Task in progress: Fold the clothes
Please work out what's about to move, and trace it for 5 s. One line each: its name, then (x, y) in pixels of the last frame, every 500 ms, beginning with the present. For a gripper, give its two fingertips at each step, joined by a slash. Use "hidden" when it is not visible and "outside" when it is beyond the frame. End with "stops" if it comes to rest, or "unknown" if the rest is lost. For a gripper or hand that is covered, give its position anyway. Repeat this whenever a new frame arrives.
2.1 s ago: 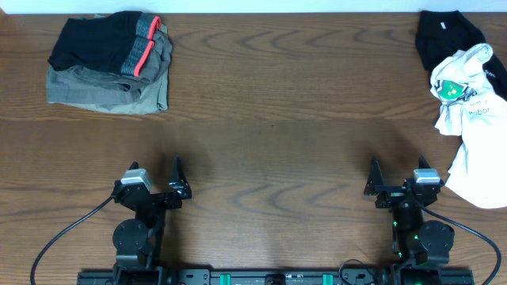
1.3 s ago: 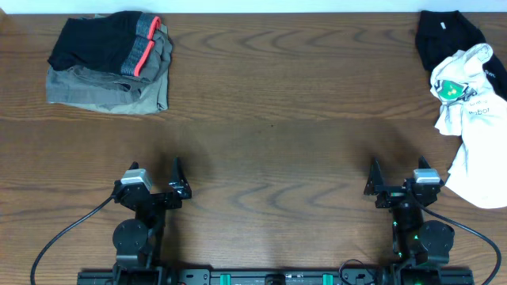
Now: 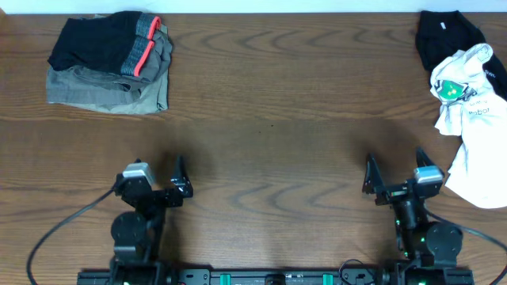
white t-shirt with green print: (478, 127) (478, 127) (478, 127) (478, 127) (478, 127) (478, 127) (466, 106) (423, 88) (368, 100) (341, 107) (334, 111)
robot's left gripper: (141, 159)/(181, 156) (142, 112)/(184, 108) (173, 104)/(211, 101) (200, 120)/(232, 117) (203, 116)/(235, 113) (209, 113)/(241, 114) (209, 105)/(242, 107) (184, 78)/(224, 82) (162, 85)/(202, 84) (152, 83)/(193, 82) (146, 86)/(188, 85)
robot's right gripper: (370, 152)/(415, 146) (369, 99)/(414, 88) (346, 74)/(379, 64) (404, 53)/(443, 58) (460, 71)/(490, 84) (463, 81)/(464, 82) (488, 45)/(488, 45) (389, 36)/(389, 36) (329, 54)/(329, 54) (271, 96)/(285, 92) (311, 75)/(336, 72)

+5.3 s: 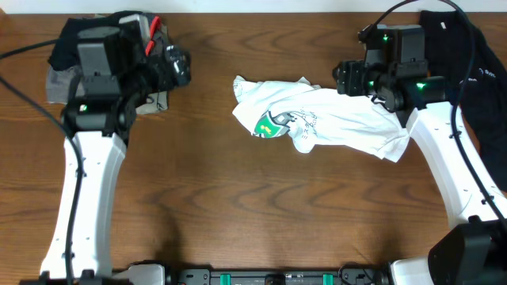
white t-shirt with green print: (330, 113) (330, 113) (330, 113) (330, 113) (330, 113) (326, 111) (316, 110) (304, 110) (295, 116) (288, 126) (280, 137)
robot's left gripper: (154, 61)/(192, 54) (194, 71)/(224, 65) (214, 59)/(243, 57) (236, 75)/(264, 75) (236, 87)/(256, 87) (239, 68)/(239, 68) (244, 37)/(245, 37) (251, 48)/(252, 49) (240, 127)/(241, 128) (217, 116)/(240, 125) (229, 116)/(251, 124)
robot's right gripper: (335, 72)/(361, 71) (346, 84)/(374, 83) (361, 86)/(391, 87) (361, 86)/(391, 87) (361, 86)/(391, 87) (362, 83)/(390, 84) (362, 78)/(391, 78) (362, 76)/(391, 77) stops

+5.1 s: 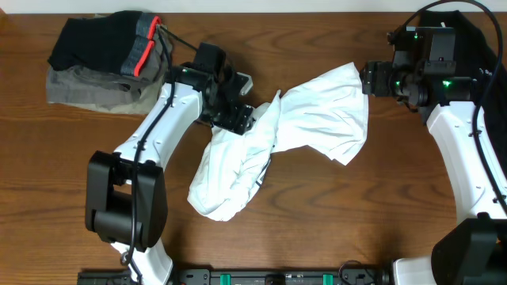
white t-shirt with green print: (279, 139) (276, 134) (274, 129) (278, 119) (283, 109) (287, 99) (255, 150) (264, 127) (266, 123) (261, 123) (260, 124)
robot's left gripper: (230, 118)/(252, 128) (229, 125)/(248, 137) (232, 107)/(233, 107) (219, 55)/(220, 55) (239, 47)/(240, 48) (253, 68)/(254, 69) (254, 55)/(255, 55) (262, 38)/(263, 39) (260, 40)/(261, 40) (253, 38)/(254, 39) (253, 38)/(254, 39)
robot's right gripper: (361, 73)/(393, 73) (361, 74)/(392, 74) (361, 74)/(392, 74) (360, 74)/(391, 75) (355, 71)/(386, 70) (351, 72)/(380, 71) (336, 82)/(363, 76) (301, 87)/(324, 74) (285, 102)/(302, 87) (284, 109)/(296, 96) (286, 102)/(287, 102)

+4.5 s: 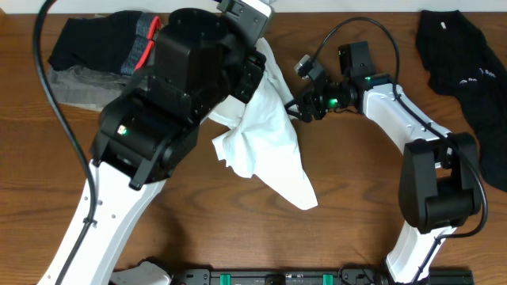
white t-shirt with green print: (261, 123) (260, 124) (261, 119) (276, 118) (291, 117) (284, 141) stops
robot's left gripper: (253, 38)/(254, 39) (253, 38)/(254, 39) (237, 37)/(238, 37) (217, 42)/(218, 43) (216, 82)/(217, 82) (220, 126)/(221, 126) (183, 126)/(189, 128) (187, 102)/(209, 108) (173, 112)/(194, 109) (182, 131)/(200, 124) (185, 127)/(201, 120)
robot's right gripper: (284, 109)/(296, 96) (286, 102)/(287, 102) (321, 80)/(321, 80) (393, 52)/(393, 52) (390, 76)/(390, 76) (384, 108)/(384, 108) (398, 108)/(398, 108) stops

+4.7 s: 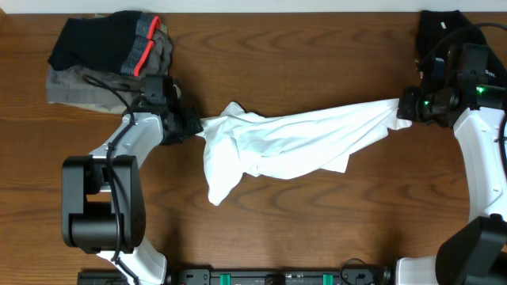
white t-shirt with green print: (286, 143) (286, 143) (287, 142) (278, 115) (272, 91) (302, 91) (400, 136) (419, 151) (416, 152) (411, 152) (403, 151)
robot's left gripper: (183, 130)/(201, 123) (190, 125)/(197, 122) (197, 121)/(198, 121) (167, 55)/(168, 55) (132, 28)/(133, 27) (38, 23)/(40, 22) (37, 73)/(39, 73) (151, 53)/(156, 53) (262, 75)/(267, 77) (320, 105)/(327, 110) (348, 118)/(354, 125)
robot's right gripper: (401, 105)/(401, 105) (401, 105)/(401, 105) (402, 104)/(402, 104) (412, 75)/(412, 75) (429, 50)/(429, 50) (485, 36)/(485, 36) outside (493, 61)/(493, 61) (483, 59)/(483, 59) (472, 57)/(472, 57) (452, 53)/(452, 53)

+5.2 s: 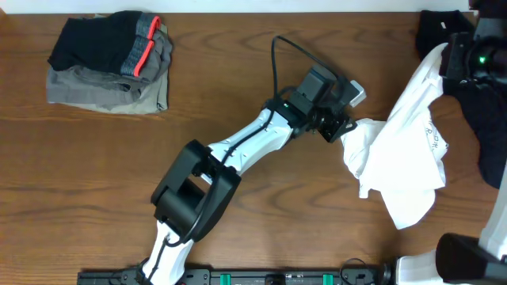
white t-shirt with green print: (401, 150) (399, 150) (399, 150) (369, 128) (339, 106) (309, 85) (312, 79) (315, 82) (322, 89) stops
robot's left gripper: (353, 120)/(359, 127) (359, 129)/(363, 133) (340, 126)/(353, 139) (343, 134)/(344, 135) (273, 92)/(274, 92) (199, 62)/(199, 63) (174, 61)/(174, 61) (162, 55)/(162, 55) (129, 26)/(170, 28) (213, 72)/(247, 87) (280, 102)/(304, 124)
robot's right gripper: (442, 51)/(442, 51) (427, 48)/(427, 48) (427, 45)/(427, 45) (427, 45)/(427, 45) (427, 47)/(427, 47) (434, 45)/(434, 45) (458, 58)/(458, 58) (468, 59)/(468, 59) (467, 59)/(467, 59) (463, 59)/(463, 59) (460, 60)/(460, 60)

